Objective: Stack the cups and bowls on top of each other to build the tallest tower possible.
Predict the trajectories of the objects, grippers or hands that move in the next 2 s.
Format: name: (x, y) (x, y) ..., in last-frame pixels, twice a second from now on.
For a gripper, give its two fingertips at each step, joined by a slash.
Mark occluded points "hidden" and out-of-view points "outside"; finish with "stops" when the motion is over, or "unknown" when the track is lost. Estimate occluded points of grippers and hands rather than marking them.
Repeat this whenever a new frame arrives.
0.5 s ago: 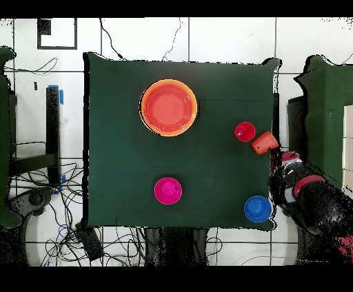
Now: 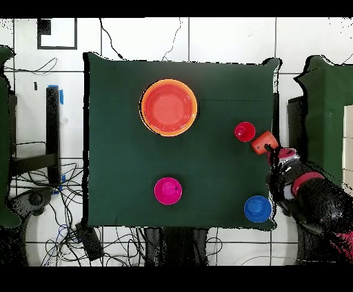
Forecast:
gripper: (272, 147)/(274, 157) (256, 139)/(259, 150) (246, 134)/(250, 144) (246, 122)/(250, 132) (232, 89)/(238, 100)

